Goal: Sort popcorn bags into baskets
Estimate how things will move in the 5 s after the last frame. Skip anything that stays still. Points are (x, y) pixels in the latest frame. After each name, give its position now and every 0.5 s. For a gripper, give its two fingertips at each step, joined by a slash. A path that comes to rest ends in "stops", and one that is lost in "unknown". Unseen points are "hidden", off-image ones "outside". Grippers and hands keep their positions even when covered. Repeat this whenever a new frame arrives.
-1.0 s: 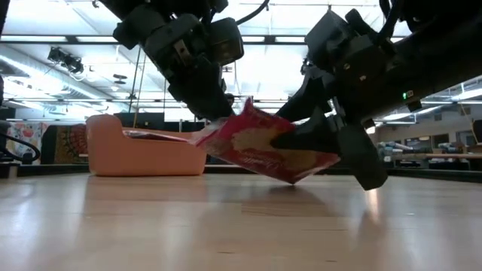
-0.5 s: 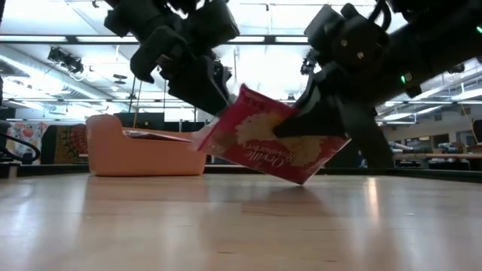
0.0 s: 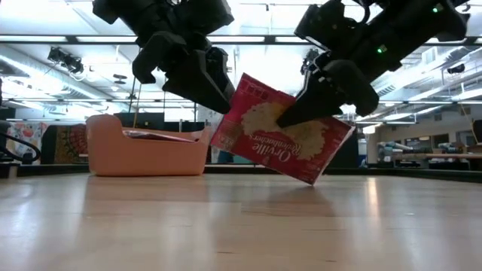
red popcorn bag: (279, 129) (263, 114) (251, 120) (213, 90) (188, 67) (171, 74) (157, 100) (146, 124) (150, 126) (157, 132) (160, 134)
robot's left gripper: (241, 106)/(230, 112) (241, 105)/(236, 107) (229, 113)/(228, 113) (201, 83)/(202, 83) (168, 68)/(169, 67) (161, 67)/(162, 67) (146, 99)/(148, 98) (131, 114)/(137, 109) (127, 111)/(137, 106) (135, 87)/(142, 83) (137, 51)/(140, 47)
robot's right gripper: (280, 123)/(280, 121) (263, 103)/(263, 103) (275, 74)/(278, 74) (299, 66)/(303, 67) (291, 85)/(295, 83) (289, 55)/(291, 56) (290, 66)/(292, 66) (289, 64)/(291, 65) (289, 63)/(291, 64) (299, 64)/(300, 66) (329, 63)/(329, 68)

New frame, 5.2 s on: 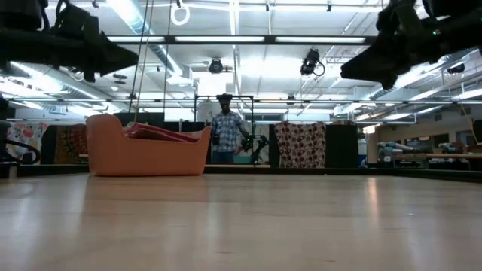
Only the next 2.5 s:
robot's left gripper: (137, 60)/(139, 55) (133, 56)/(134, 51) (132, 47)/(131, 44) stops
robot's right gripper: (340, 69)/(339, 74) (357, 74)/(358, 80) (366, 76)/(366, 83) (366, 82)/(368, 87) stops

